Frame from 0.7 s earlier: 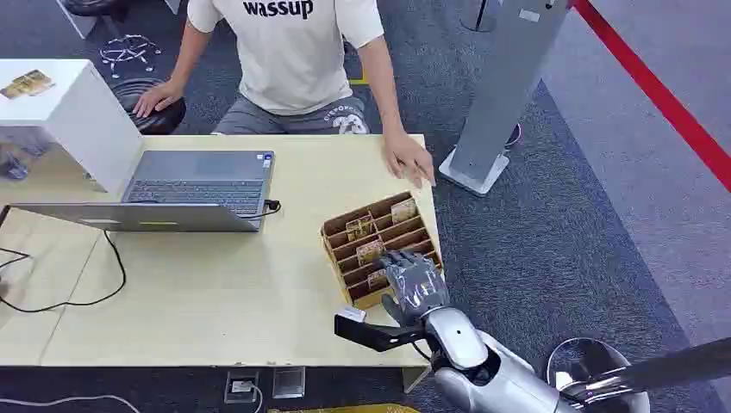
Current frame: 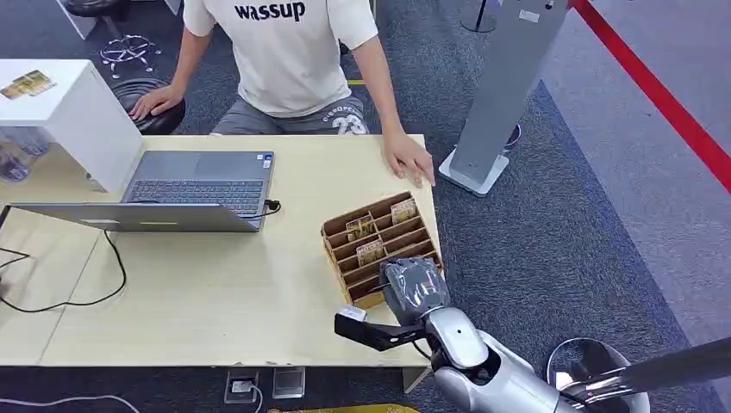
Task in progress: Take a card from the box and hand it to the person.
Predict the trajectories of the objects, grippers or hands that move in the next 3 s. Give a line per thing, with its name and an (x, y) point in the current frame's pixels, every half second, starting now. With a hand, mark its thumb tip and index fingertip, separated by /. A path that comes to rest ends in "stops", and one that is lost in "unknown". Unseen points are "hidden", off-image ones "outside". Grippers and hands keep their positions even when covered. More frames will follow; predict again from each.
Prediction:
small printed card: (385, 284) (385, 284) (388, 265) (393, 228) (386, 194) (375, 170) (383, 161)
robot hand: (387, 291)/(384, 275) (387, 290)/(384, 277) (390, 270)/(387, 258) (395, 232)/(394, 223) (393, 199)/(392, 191) (389, 177)/(387, 169) (395, 170)/(394, 162)
human hand on the right: (401, 176)/(419, 186) (401, 176)/(419, 186) (401, 175)/(419, 185) (400, 175)/(418, 184) (370, 169)/(389, 181) (328, 166)/(357, 174) (332, 176)/(375, 169)

